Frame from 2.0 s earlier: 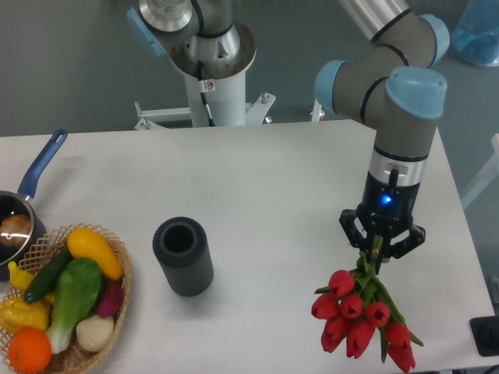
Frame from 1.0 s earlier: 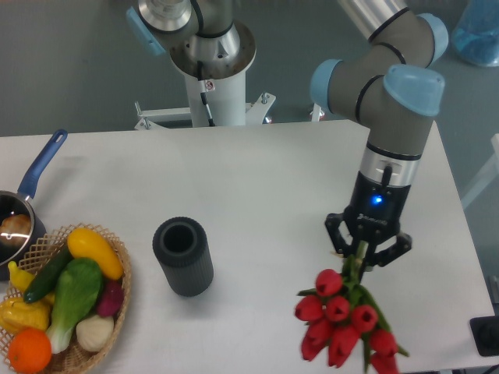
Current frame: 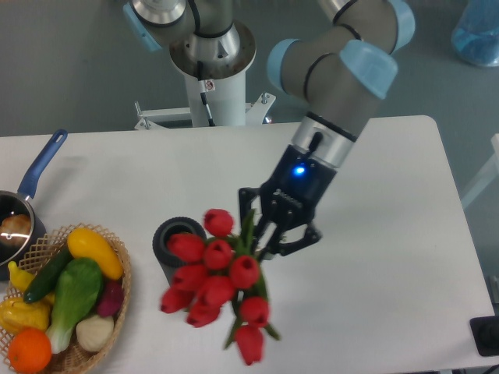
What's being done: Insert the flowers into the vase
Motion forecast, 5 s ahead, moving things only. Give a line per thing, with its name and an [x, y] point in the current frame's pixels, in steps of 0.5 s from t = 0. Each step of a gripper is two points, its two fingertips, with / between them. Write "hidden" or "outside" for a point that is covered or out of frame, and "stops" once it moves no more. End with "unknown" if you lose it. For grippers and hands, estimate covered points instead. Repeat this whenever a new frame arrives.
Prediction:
red tulip bouquet: [219, 277] [157, 261] [124, 248] [109, 229] [108, 214] [119, 202] [133, 191] [144, 187] [157, 199] [161, 208] [166, 212]
gripper: [257, 268]/[248, 262] [195, 263]/[187, 255] [169, 257]/[163, 250] [146, 243]/[141, 236] [143, 237]/[138, 230] [144, 230]/[139, 223] [155, 223]/[151, 216] [158, 228]/[153, 221] [167, 234]/[163, 227] [170, 241]/[165, 233] [174, 244]/[169, 237]

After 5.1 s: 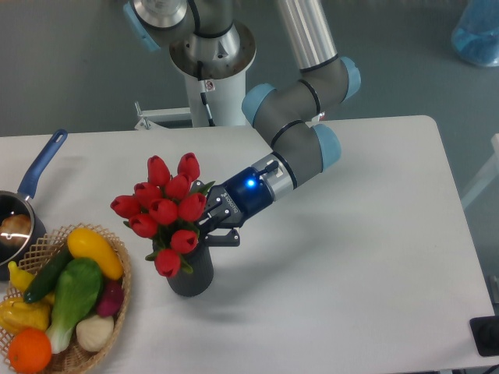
red tulip bouquet: [167, 213] [171, 216] [174, 222] [174, 232] [179, 241] [177, 239] [176, 237] stops
gripper: [175, 245]/[171, 238] [180, 246]/[175, 239] [183, 250]/[176, 240] [185, 252]/[176, 238] [188, 255]/[174, 234] [196, 258]/[174, 226] [223, 255]/[192, 216] [238, 249]/[204, 213] [287, 240]/[249, 211] [388, 222]/[342, 202] [469, 148]/[419, 141]

